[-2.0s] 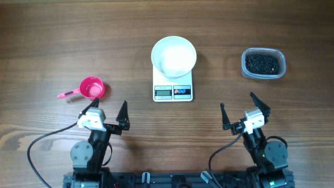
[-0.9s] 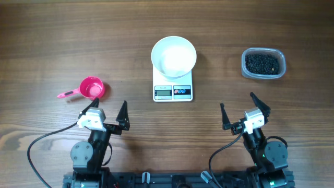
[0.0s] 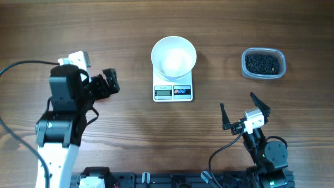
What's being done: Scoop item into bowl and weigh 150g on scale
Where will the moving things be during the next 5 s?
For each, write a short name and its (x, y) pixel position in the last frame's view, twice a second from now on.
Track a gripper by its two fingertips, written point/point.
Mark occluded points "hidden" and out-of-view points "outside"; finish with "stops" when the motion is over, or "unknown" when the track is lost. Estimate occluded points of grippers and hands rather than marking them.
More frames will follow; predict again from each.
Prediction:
pink measuring scoop: hidden hidden (90, 90) (101, 94) (122, 93) (133, 94) (136, 90) (136, 90) (136, 90) (138, 88) (144, 80)
robot's left gripper: (87, 78)/(115, 71) (91, 89)/(113, 77) (97, 84)/(104, 80) (103, 84)/(103, 84) (130, 74)/(130, 74) (131, 81)/(131, 81) (132, 84)/(133, 65) (104, 81)/(129, 72) (112, 92)/(131, 88) (126, 89)/(128, 88) (127, 74)/(127, 74)

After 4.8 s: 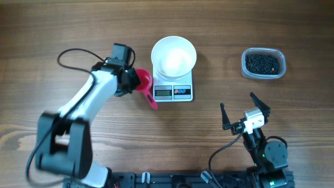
pink measuring scoop: (143, 84) (145, 76) (148, 72) (152, 71) (154, 70) (154, 70) (154, 70) (163, 66) (192, 63) (240, 71) (246, 77)
robot's left gripper: (132, 87)/(132, 87) (127, 80)/(127, 80) (144, 79)/(144, 79) (144, 79)/(144, 79) (144, 79)/(144, 79) (144, 79)/(144, 79) (144, 80)/(144, 80) (143, 80)/(143, 80) (106, 82)/(126, 65) (134, 82)/(161, 81) (175, 93)/(175, 93)
robot's right gripper: (222, 104)/(250, 93) (222, 104)/(250, 93) (230, 97)/(228, 104) (194, 99)/(205, 91) (161, 78)/(170, 72) (158, 77)/(164, 74) (160, 75)/(164, 74) (161, 75)/(161, 74) (197, 69)/(197, 69) (245, 79)/(245, 79) (244, 80)/(244, 80)

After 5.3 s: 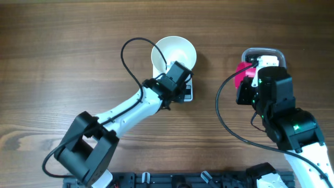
pink measuring scoop: (248, 77) (254, 76) (253, 76) (252, 76) (251, 77) (249, 79) (247, 80) (246, 82) (246, 82) (246, 74) (246, 67)
robot's left gripper: (176, 89)/(176, 89) (178, 88)/(178, 88) (177, 90)/(177, 90) (177, 91)/(177, 91) (176, 92)/(176, 92) (165, 88)/(165, 88) (161, 93)/(161, 93) (137, 95)/(160, 111) (137, 95)/(160, 111) (137, 95)/(160, 111) (139, 93)/(162, 109)
robot's right gripper: (246, 79)/(247, 79) (253, 78)/(253, 78) (253, 78)/(253, 78) (252, 78)/(252, 78) (251, 79)/(251, 79) (250, 80)/(250, 80) (247, 81)/(247, 81) (246, 82)/(246, 82) (245, 85)/(245, 85) (246, 71)/(247, 71) (246, 68)/(247, 68)

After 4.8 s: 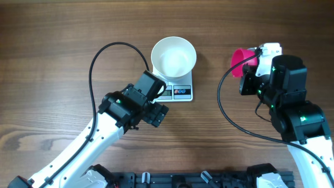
pink measuring scoop: (246, 65) (247, 68) (251, 70) (258, 66) (268, 61) (267, 62) (266, 64) (265, 65) (265, 66) (265, 64) (265, 62)
robot's left gripper: (137, 95)/(160, 111) (143, 87)/(166, 102) stops
robot's right gripper: (245, 67)/(245, 67) (246, 70)/(246, 70) (246, 73)/(247, 73) (272, 46)/(273, 46) (270, 52)/(270, 52) (270, 54)/(271, 54) (264, 59)/(264, 59) (260, 60)/(260, 60) (255, 65)/(255, 65) (254, 61)/(254, 61) (255, 59)/(256, 59)

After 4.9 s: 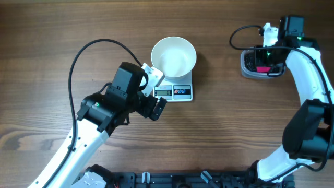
pink measuring scoop: (265, 62) (264, 62) (264, 62) (264, 62) (264, 62) (265, 61) (268, 59) (265, 54) (229, 44) (184, 42) (182, 43)
robot's right gripper: (255, 59)/(255, 59) (256, 60)/(256, 60) (260, 60)/(260, 60) (263, 62)/(264, 62) (264, 59)/(264, 59) (271, 57)/(271, 58) (272, 58)/(272, 58) (280, 54)/(280, 54) (236, 41)/(236, 41) (186, 41)/(186, 41) (188, 42)/(188, 41)

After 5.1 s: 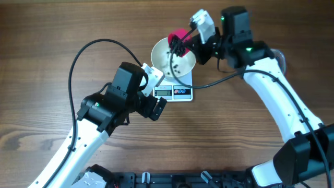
pink measuring scoop: (183, 43) (183, 44) (180, 46) (178, 49) (176, 51) (202, 37) (238, 40) (274, 53) (277, 56) (275, 64) (270, 65)
robot's right gripper: (186, 44)/(186, 44) (185, 45)/(185, 45) (184, 48)/(184, 47) (184, 47)/(184, 47) (180, 51)/(180, 51) (183, 47)/(183, 47) (261, 48)/(261, 48) (271, 55)/(271, 55) (275, 56)/(275, 56) (275, 56)/(276, 56) (266, 62)/(266, 62)

